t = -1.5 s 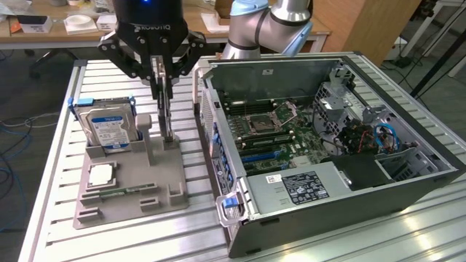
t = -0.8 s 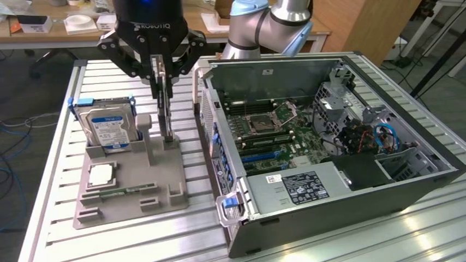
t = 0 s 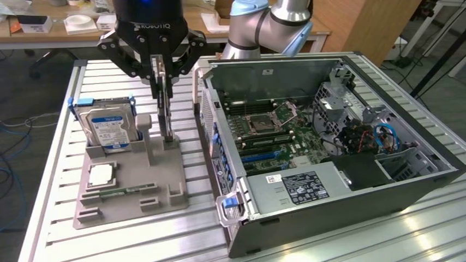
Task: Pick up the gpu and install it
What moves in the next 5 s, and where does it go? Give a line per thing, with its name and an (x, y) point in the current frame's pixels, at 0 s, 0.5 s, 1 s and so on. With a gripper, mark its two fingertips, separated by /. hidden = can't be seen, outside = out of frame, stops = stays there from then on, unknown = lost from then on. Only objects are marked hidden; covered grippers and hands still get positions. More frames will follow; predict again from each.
graphics card: (164, 98) (165, 98) (166, 98) (168, 98) (169, 97) (170, 97) (174, 96) (177, 94) (180, 94) (183, 93) (186, 93)
gripper: (168, 95)/(157, 96) (168, 95)/(157, 96) (170, 95)/(159, 96) (173, 95)/(162, 95) (174, 95)/(163, 95) (175, 95)/(164, 95) (177, 94)/(167, 95) (182, 94)/(171, 95) (185, 94)/(174, 94) (187, 93)/(177, 94) (190, 93)/(179, 94)

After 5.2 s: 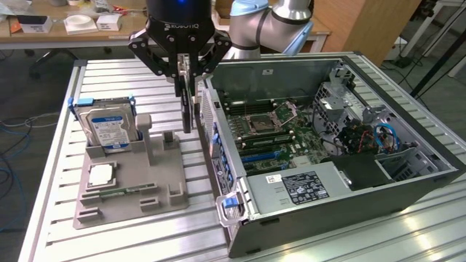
graphics card: (186, 93) (188, 93) (190, 93) (192, 93) (194, 93) (196, 93) (199, 92) (202, 92) (205, 92) (207, 91) (209, 91)
gripper: (190, 93)/(180, 94) (192, 93)/(181, 94) (194, 93)/(183, 94) (195, 93)/(184, 93) (196, 93)/(186, 93) (198, 93)/(187, 93) (201, 92)/(191, 93) (204, 92)/(194, 93) (207, 92)/(197, 92) (209, 92)/(199, 92) (211, 91)/(201, 92)

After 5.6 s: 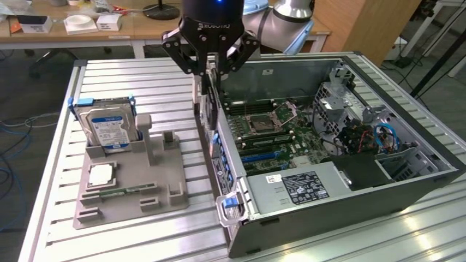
graphics card: (213, 91) (215, 91) (218, 91) (222, 91) (225, 91) (228, 90) (232, 90) (236, 90) (240, 90) (244, 89) (249, 89)
gripper: (214, 91)/(204, 92) (217, 91)/(207, 91) (220, 91)/(210, 91) (224, 90)/(214, 91) (227, 90)/(217, 91) (230, 90)/(220, 90) (233, 89)/(223, 90) (236, 89)/(227, 90) (240, 89)/(230, 89) (244, 88)/(235, 89) (249, 88)/(240, 88)

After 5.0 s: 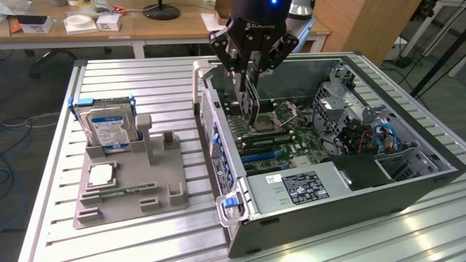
graphics card: (249, 89) (253, 88) (258, 88) (263, 87) (267, 87) (272, 86) (276, 86) (281, 86) (285, 85) (289, 85) (292, 84)
gripper: (249, 88)/(240, 88) (254, 87)/(245, 88) (258, 87)/(249, 88) (263, 87)/(254, 87) (268, 86)/(259, 87) (274, 86)/(265, 86) (279, 85)/(270, 86) (284, 85)/(275, 85) (288, 84)/(280, 85) (293, 84)/(285, 84) (297, 83)/(289, 84)

